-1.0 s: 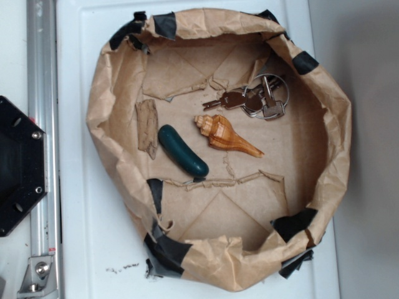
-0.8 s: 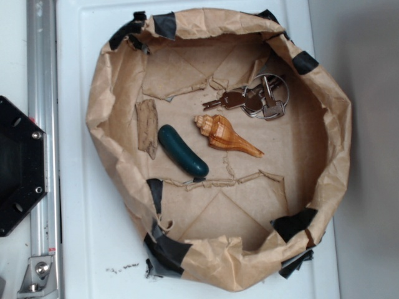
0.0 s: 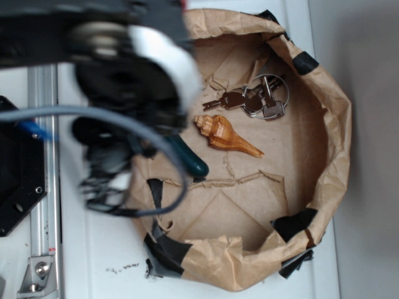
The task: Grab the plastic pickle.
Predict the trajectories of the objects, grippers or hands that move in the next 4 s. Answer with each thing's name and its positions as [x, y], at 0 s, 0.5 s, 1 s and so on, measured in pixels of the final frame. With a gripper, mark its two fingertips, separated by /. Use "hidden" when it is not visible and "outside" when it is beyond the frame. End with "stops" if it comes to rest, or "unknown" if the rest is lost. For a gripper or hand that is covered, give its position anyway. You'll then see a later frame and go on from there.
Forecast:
green plastic pickle: [182, 151] [182, 151] [182, 151] [182, 151] hidden hidden [148, 119] [146, 122] [141, 126]
orange spiral seashell: [226, 135] [226, 135] [226, 135] [229, 135] [238, 135] stops
black robot gripper: [107, 148]/[147, 136] [152, 144]/[187, 127] [165, 132]/[198, 117] [168, 142]/[201, 124] [174, 164]/[198, 141] [178, 161]/[191, 144] [161, 141]/[171, 122] [151, 134]/[158, 112] [150, 138]/[152, 113]

